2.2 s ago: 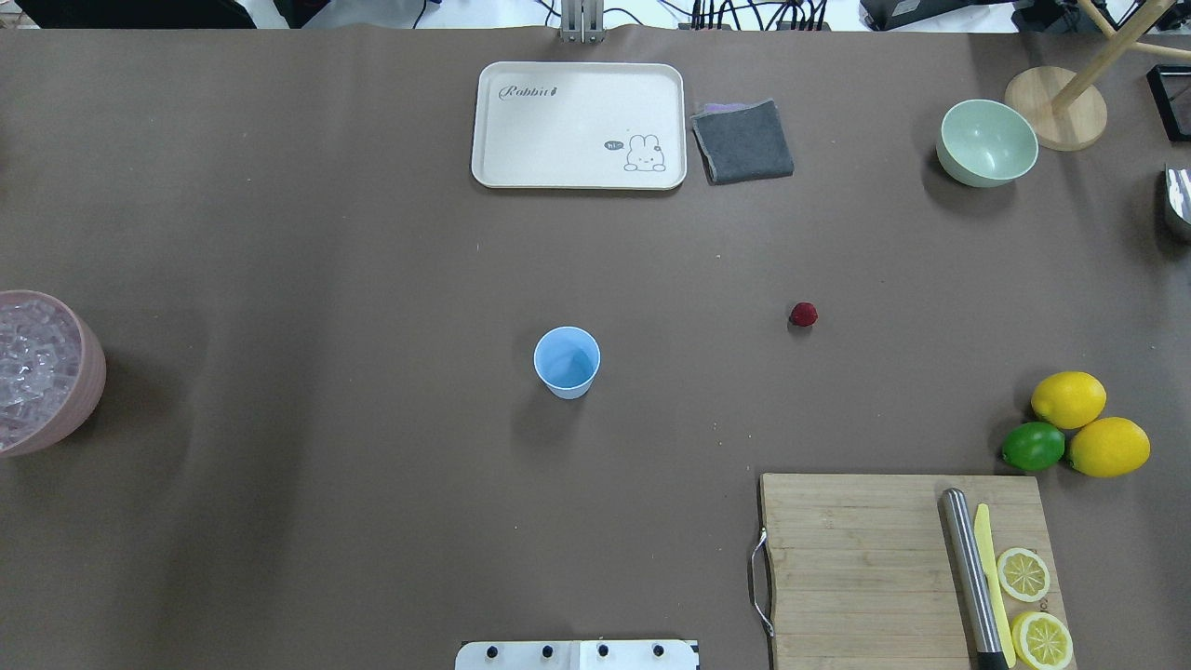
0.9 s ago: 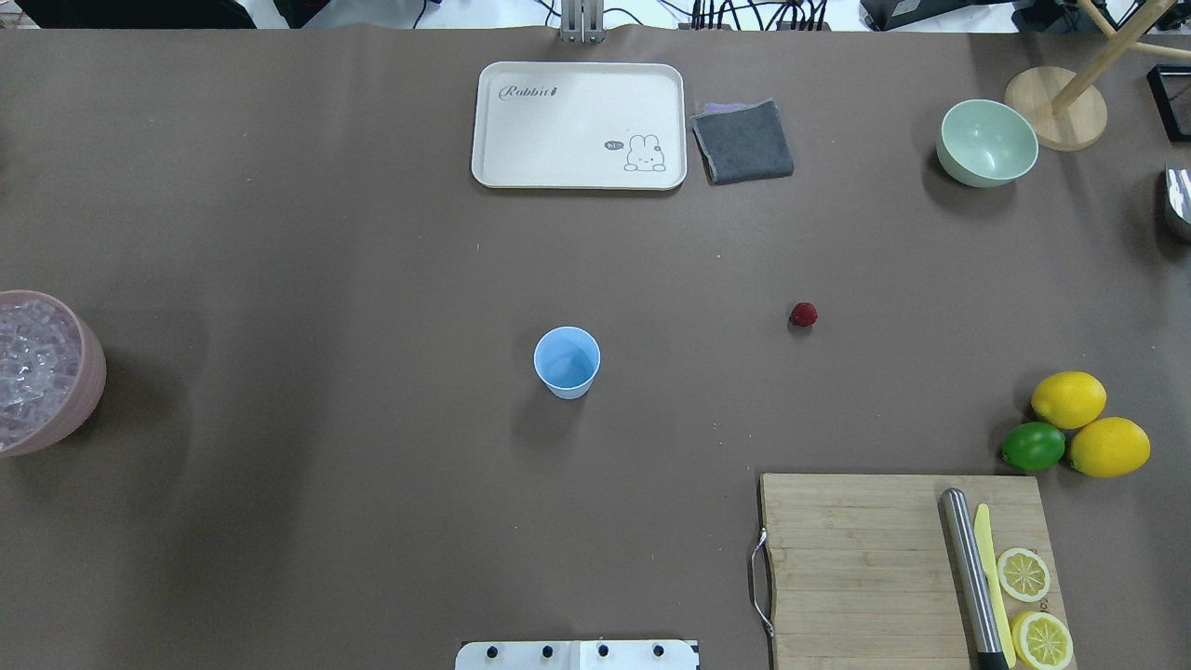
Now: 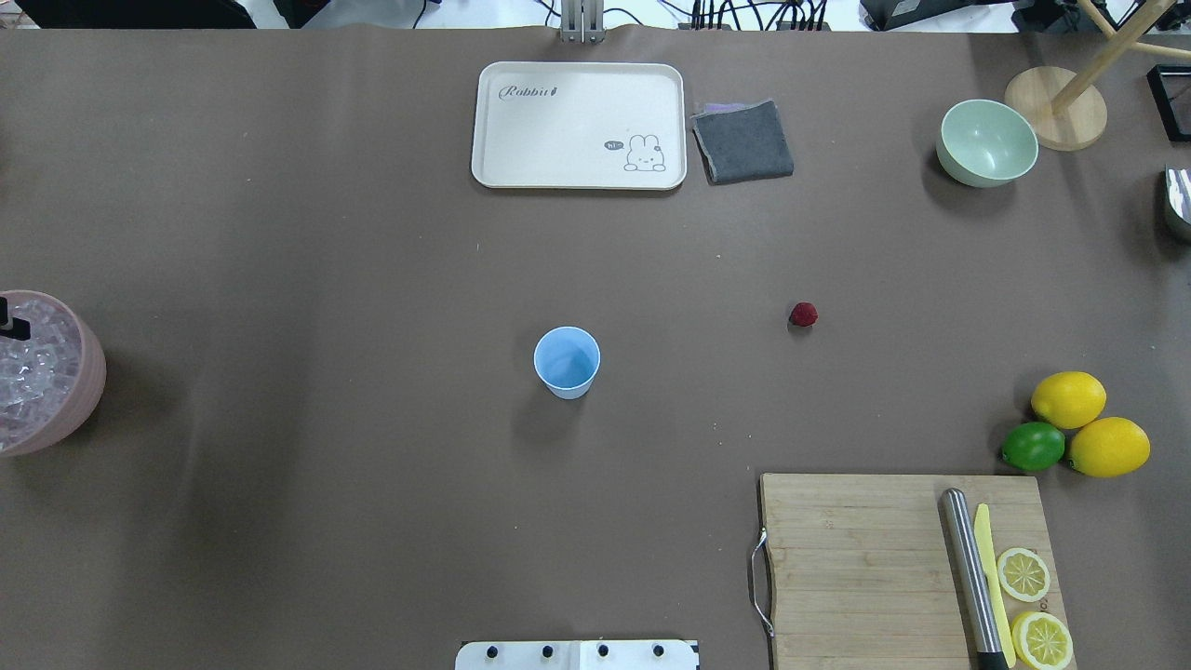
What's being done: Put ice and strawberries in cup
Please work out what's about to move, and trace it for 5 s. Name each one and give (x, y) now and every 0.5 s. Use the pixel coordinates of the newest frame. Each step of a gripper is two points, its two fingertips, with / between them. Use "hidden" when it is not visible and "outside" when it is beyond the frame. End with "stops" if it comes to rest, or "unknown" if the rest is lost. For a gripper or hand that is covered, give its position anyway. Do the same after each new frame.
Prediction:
clear ice cube: (41, 393) (41, 393) (41, 393) (41, 393) (41, 393) (41, 393) (41, 393) (41, 393) (33, 388) (47, 356) (147, 325)
robot's left gripper: outside/(26, 332) outside/(32, 334) outside/(52, 353) outside/(57, 362) (2, 391)/(57, 364) (10, 389)/(61, 366) (18, 387)/(62, 367) (32, 384)/(57, 372) (28, 387)/(51, 375) (27, 359)/(50, 348) (148, 292)/(171, 282)

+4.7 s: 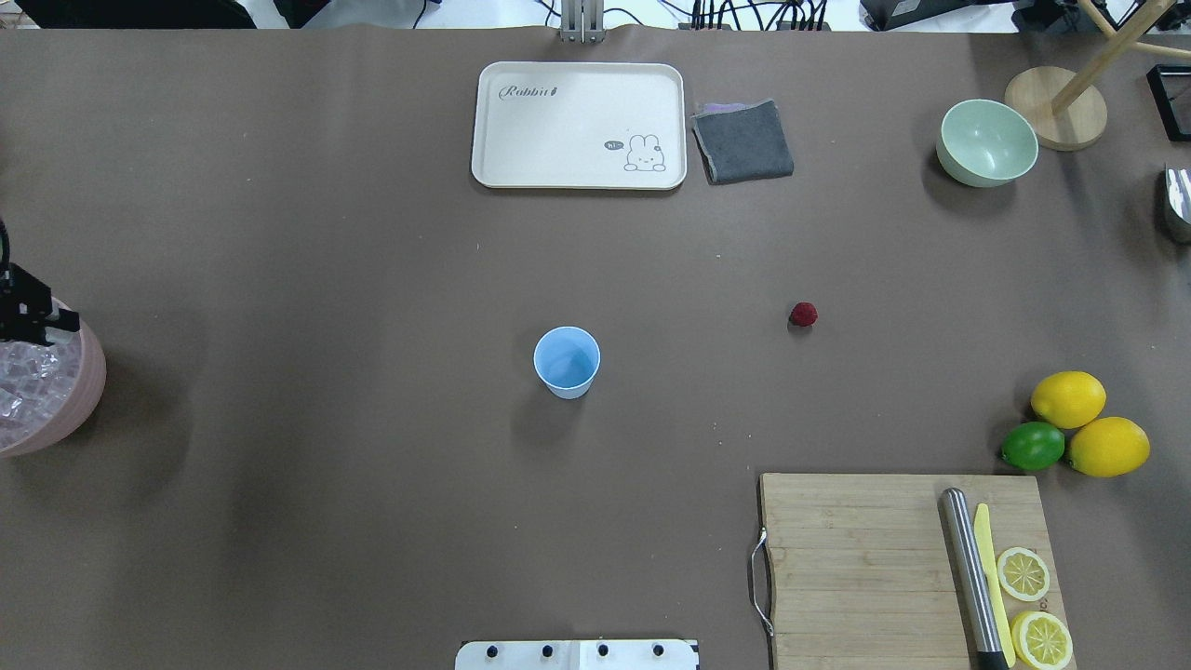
clear ice cube: (61, 337) (215, 315) (368, 294) (456, 315) (531, 344) (569, 365) stops
robot's left gripper: (64, 328)/(87, 317) (224, 275)/(249, 265) (379, 291)/(406, 283) (497, 323)/(524, 316) (541, 348)/(568, 343) (524, 352)/(583, 341) (378, 304)/(456, 307) (191, 261)/(263, 292) (33, 279)/(90, 321) outside outside
robot's right gripper: outside outside (1177, 245)/outside (1160, 249)/outside (1162, 254)/outside (1162, 258)/outside (1160, 259)/outside stops

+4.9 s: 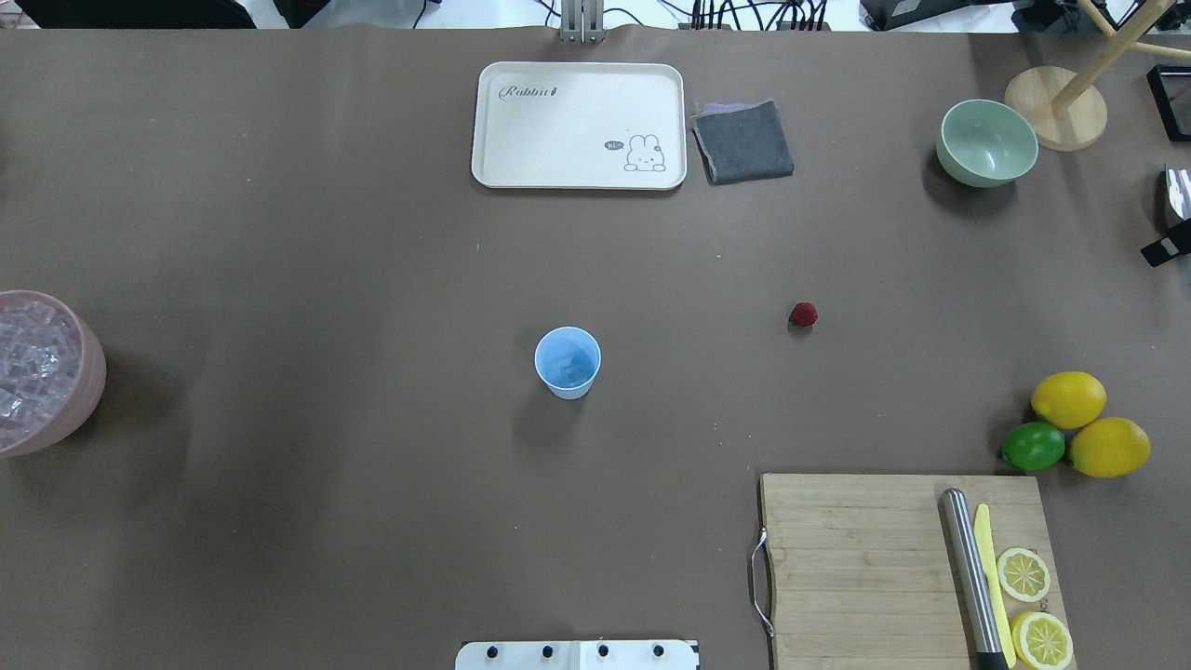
robot's left gripper: outside outside/(3, 372) outside/(13, 383) outside/(25, 394) outside/(23, 396) outside/(21, 397) outside/(20, 398) outside/(20, 400) outside/(9, 403) outside/(6, 390) outside/(8, 373)

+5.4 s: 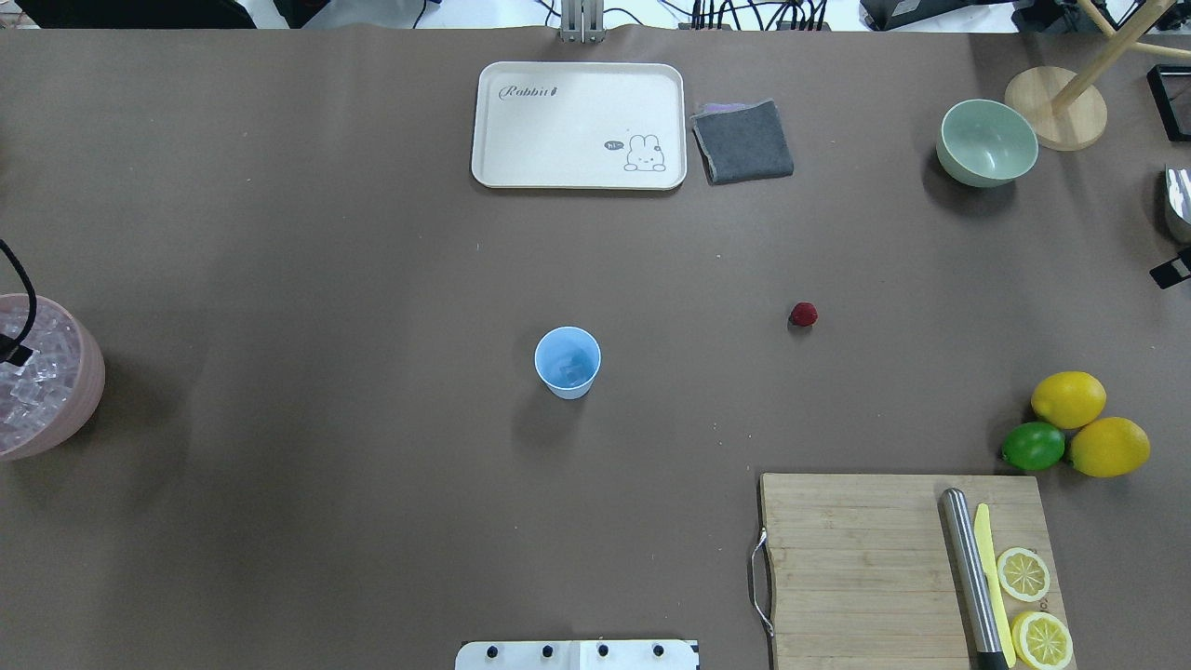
clear ice cube: (9, 370) (226, 313) (406, 339) (517, 361) (562, 366) stops
robot's left gripper: (42, 325)/(58, 333) (243, 297)/(260, 301) (404, 331)/(423, 332) (510, 354)/(530, 354) (561, 361)/(581, 360) (562, 363)/(582, 363) (560, 361)/(580, 361) (542, 348)/(585, 347) (401, 308)/(474, 318) (215, 279)/(281, 309) outside/(63, 320)

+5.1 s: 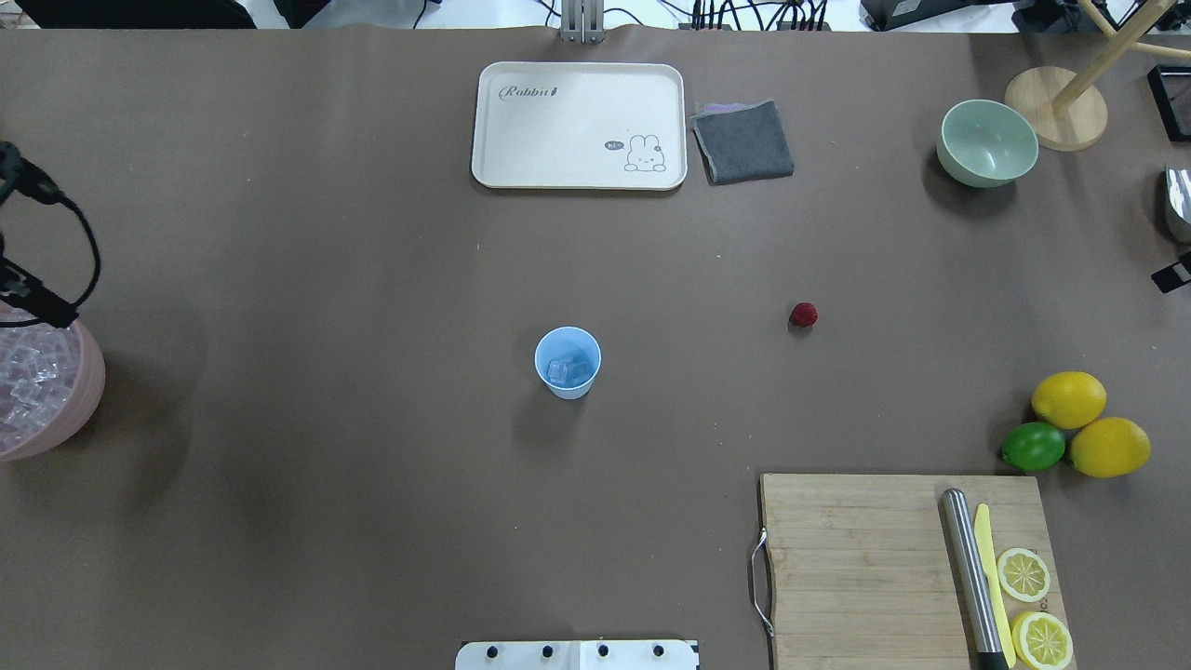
robot's left gripper: outside/(25, 329) outside outside outside/(4, 371) outside/(7, 378) outside outside outside/(2, 408) outside outside outside

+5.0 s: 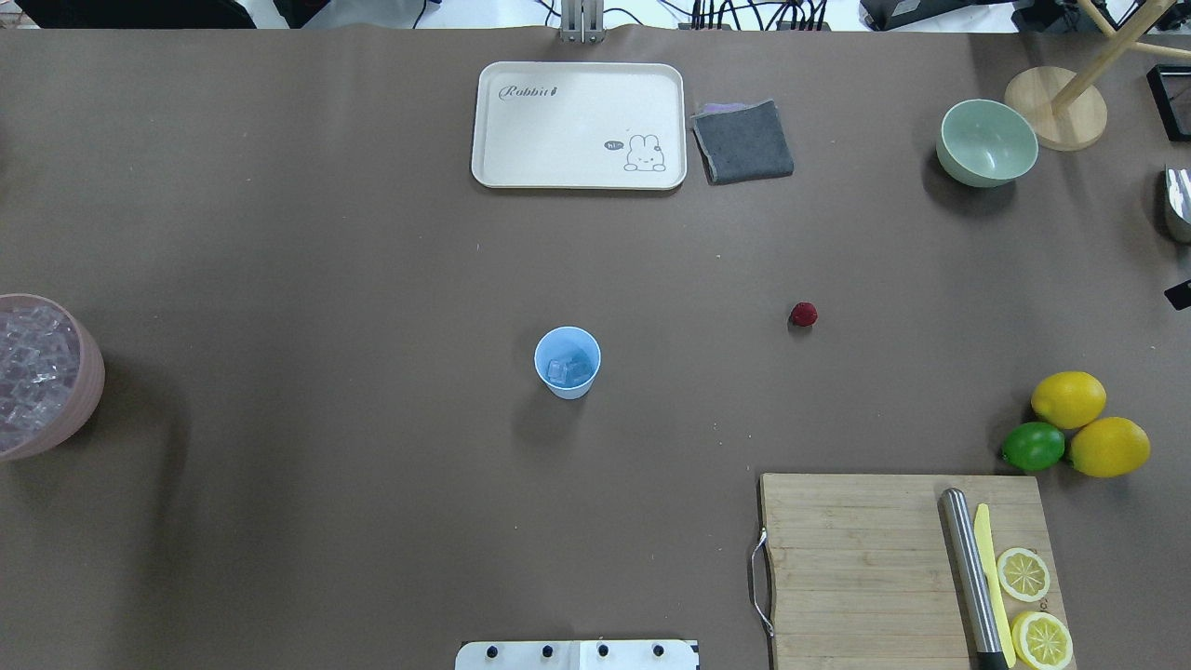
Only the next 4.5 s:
clear ice cube: hidden hidden hidden hidden (406, 305) (481, 320) (558, 345) (567, 365) stops
robot's left gripper: outside outside outside (131, 293)/(149, 293) (341, 291)/(360, 289) (494, 328)/(513, 325) (552, 345)/(572, 342) (539, 361)/(598, 352) (492, 333)/(566, 326) (330, 285)/(407, 294)
robot's right gripper: (1176, 305)/outside (1178, 309)/outside (1179, 309)/outside (1178, 309)/outside (1173, 304)/outside (1171, 302)/outside (1170, 304)/outside (1169, 305)/outside (1138, 298)/outside (974, 289)/(1038, 269)

